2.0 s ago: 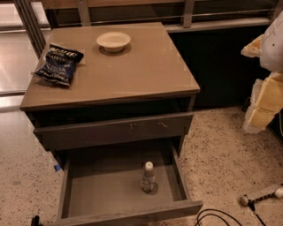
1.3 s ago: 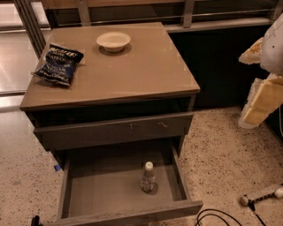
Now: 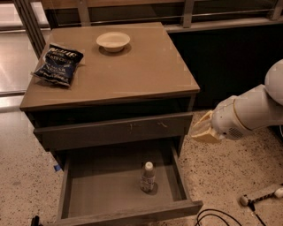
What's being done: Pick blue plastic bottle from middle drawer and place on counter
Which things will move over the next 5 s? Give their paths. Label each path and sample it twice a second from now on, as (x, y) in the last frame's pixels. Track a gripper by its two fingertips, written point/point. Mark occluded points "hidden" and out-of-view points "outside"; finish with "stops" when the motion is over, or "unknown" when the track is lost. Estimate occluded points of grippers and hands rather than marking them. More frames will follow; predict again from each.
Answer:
robot gripper with yellow fingers: (192, 130)/(191, 136) (190, 136)/(190, 142) (180, 151)/(180, 155) (170, 162)/(170, 166) (170, 167)/(170, 170) (170, 170)/(170, 179) (168, 169)/(168, 190) (166, 160)/(165, 200) (159, 161)/(157, 196) (153, 159)/(151, 195) (149, 158)/(146, 195)

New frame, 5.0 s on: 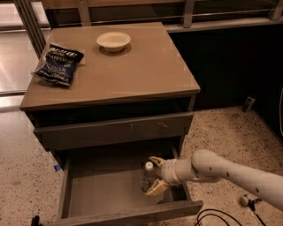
clear plastic water bottle: (148, 177) (146, 180) (147, 177) (149, 170) (150, 154) (150, 139) (150, 131) (150, 107) (147, 70) (145, 68) (141, 61)
robot gripper with yellow fingers: (149, 158)/(146, 195) (145, 165)/(143, 188) (144, 163)/(143, 182) (146, 157)/(145, 176) (149, 140)/(146, 159) (149, 125)/(146, 143) (148, 117)/(145, 135) (148, 92)/(145, 111) (145, 54)/(141, 72) (143, 52)/(139, 70) (140, 46)/(136, 64)

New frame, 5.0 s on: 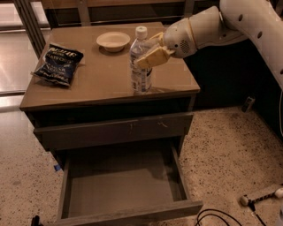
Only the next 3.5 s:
clear plastic water bottle: (141, 61) (136, 56) (132, 54) (132, 56) (132, 59) stops
robot gripper with yellow fingers: (140, 46)/(136, 64) (136, 42)/(131, 59) (132, 39)/(127, 56) (132, 42)/(127, 58) (131, 45)/(126, 60) (131, 45)/(126, 60) (131, 45)/(126, 63) (129, 43)/(129, 67)

